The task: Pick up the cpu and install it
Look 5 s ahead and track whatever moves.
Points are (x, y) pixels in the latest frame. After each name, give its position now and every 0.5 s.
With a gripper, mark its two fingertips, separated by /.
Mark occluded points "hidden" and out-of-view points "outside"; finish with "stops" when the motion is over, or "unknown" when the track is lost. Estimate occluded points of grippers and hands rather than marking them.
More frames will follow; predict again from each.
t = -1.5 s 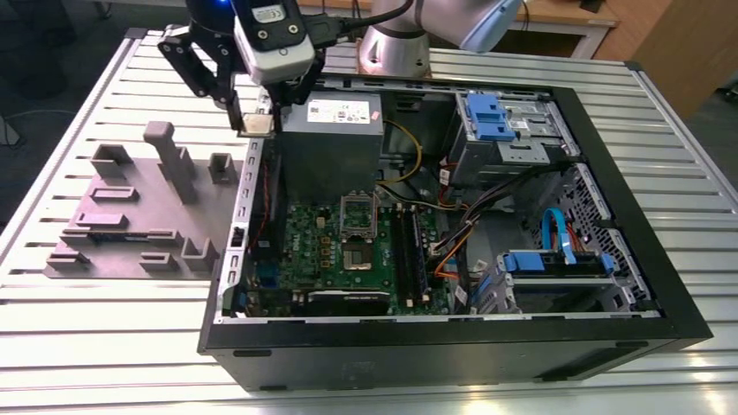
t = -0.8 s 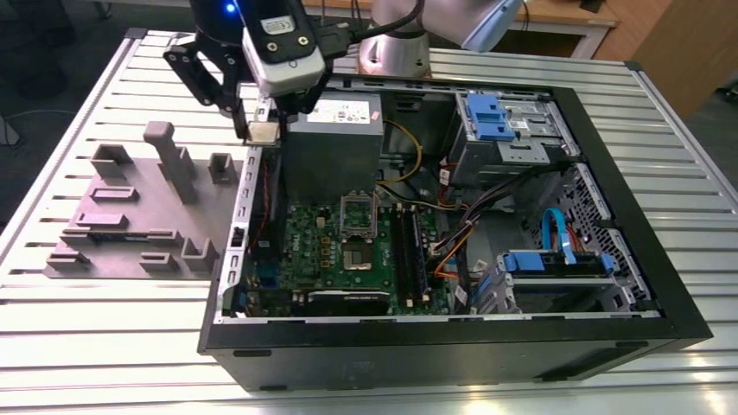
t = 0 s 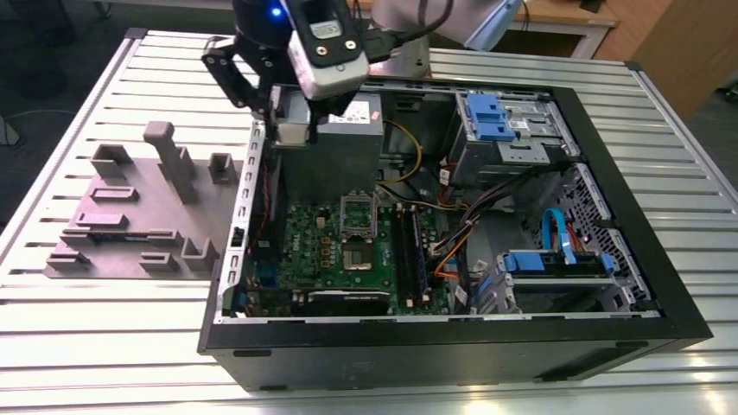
square silver CPU: (292, 135) (312, 136) (332, 137) (340, 142) (346, 149) (352, 151) (357, 152) (363, 153) stops
gripper: (312, 139)/(276, 137) (333, 140)/(297, 138) (352, 142)/(317, 139) (366, 144)/(331, 141) (367, 152)/(331, 150) (373, 156)/(338, 153) (384, 157)/(349, 155) (385, 157)/(350, 155) (385, 157)/(350, 155) (385, 158)/(350, 155) (384, 164)/(350, 161)

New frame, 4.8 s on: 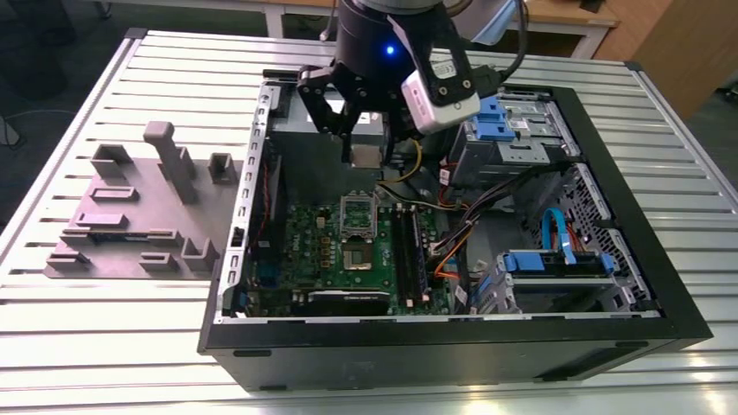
square silver CPU: (366, 157) (365, 160) (365, 164) (365, 167) (364, 171) (364, 174) (364, 176) (365, 180) (367, 187) (369, 194) (371, 200)
gripper: (385, 160)/(350, 158) (384, 170)/(350, 168) (384, 174)/(350, 172) (384, 174)/(350, 172) (384, 175)/(350, 173) (384, 176)/(350, 174) (384, 178)/(350, 176) (383, 185)/(350, 183) (384, 193)/(351, 191) (386, 199)/(354, 197) (390, 204)/(358, 202)

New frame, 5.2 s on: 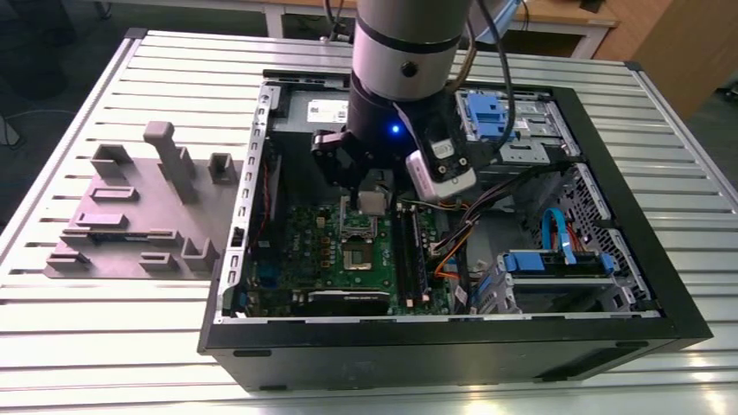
square silver CPU: (371, 203) (371, 208) (370, 213) (370, 219) (369, 224) (368, 228) (366, 232) (364, 236) (364, 239) (362, 243) (361, 248)
gripper: (390, 207)/(358, 205) (389, 212)/(358, 211) (388, 218)/(357, 217) (388, 223)/(357, 222) (387, 227)/(357, 226) (386, 231)/(356, 230) (384, 235)/(354, 234) (382, 237)/(353, 237) (381, 240)/(352, 240) (379, 246)/(351, 246) (379, 250)/(350, 250)

